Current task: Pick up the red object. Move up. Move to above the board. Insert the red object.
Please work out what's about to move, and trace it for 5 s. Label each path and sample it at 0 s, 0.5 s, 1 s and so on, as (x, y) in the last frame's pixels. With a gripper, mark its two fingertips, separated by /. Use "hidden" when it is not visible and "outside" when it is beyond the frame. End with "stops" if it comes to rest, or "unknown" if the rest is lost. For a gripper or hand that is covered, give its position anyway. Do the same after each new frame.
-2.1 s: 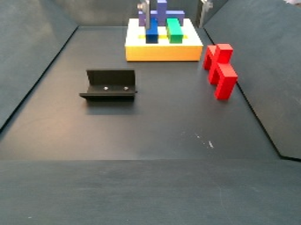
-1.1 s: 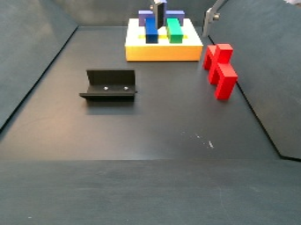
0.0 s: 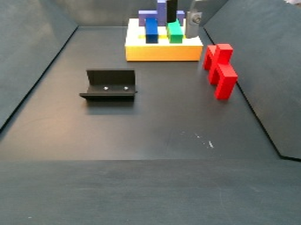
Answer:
gripper: (170, 21)/(188, 35) (175, 18)/(179, 32) (188, 26)/(187, 39) (205, 31)/(207, 44) (210, 38)/(216, 52) (215, 45)/(222, 59) (217, 47)/(225, 62) (219, 51)/(222, 57) (216, 49)/(220, 55) (217, 51)/(221, 57) (218, 48)/(222, 54)

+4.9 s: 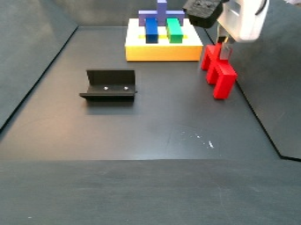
red three-legged block: (219, 69) (227, 41) (242, 0) hidden hidden hidden hidden hidden hidden (160, 2) (163, 12)
gripper: (218, 50)/(222, 57) (222, 24)/(227, 29) outside outside outside outside outside outside outside outside (156, 1)/(169, 1)

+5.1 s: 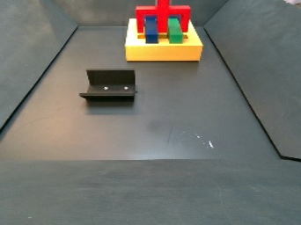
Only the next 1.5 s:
red three-legged block: (163, 15) (164, 21) (164, 24) (164, 29)
gripper: (156, 4)/(168, 3) (156, 9)/(169, 9) (157, 11)/(169, 10) (157, 19)/(169, 18)

